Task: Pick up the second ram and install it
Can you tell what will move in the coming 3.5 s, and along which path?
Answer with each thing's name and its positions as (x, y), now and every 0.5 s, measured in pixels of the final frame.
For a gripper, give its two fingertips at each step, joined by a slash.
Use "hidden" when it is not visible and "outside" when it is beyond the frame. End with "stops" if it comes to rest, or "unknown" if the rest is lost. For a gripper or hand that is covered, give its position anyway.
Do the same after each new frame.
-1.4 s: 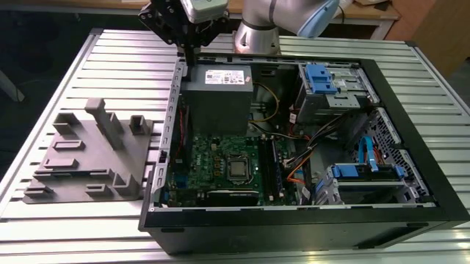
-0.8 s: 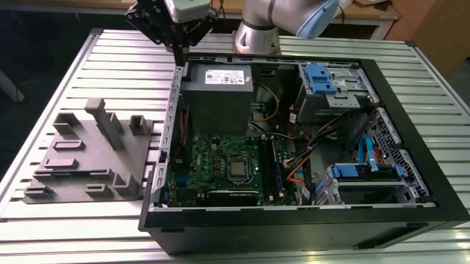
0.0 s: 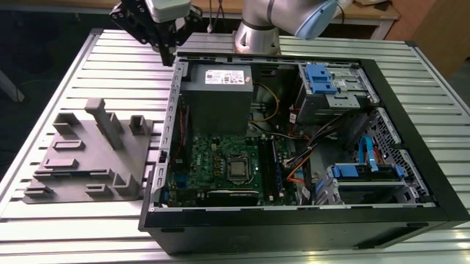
gripper: (171, 63)/(171, 63) (163, 63)/(163, 63) (156, 63)/(156, 63) (155, 63)/(155, 63) (148, 63)/(148, 63) (139, 63)/(139, 63) (132, 63)/(132, 63) (126, 63)/(126, 63)

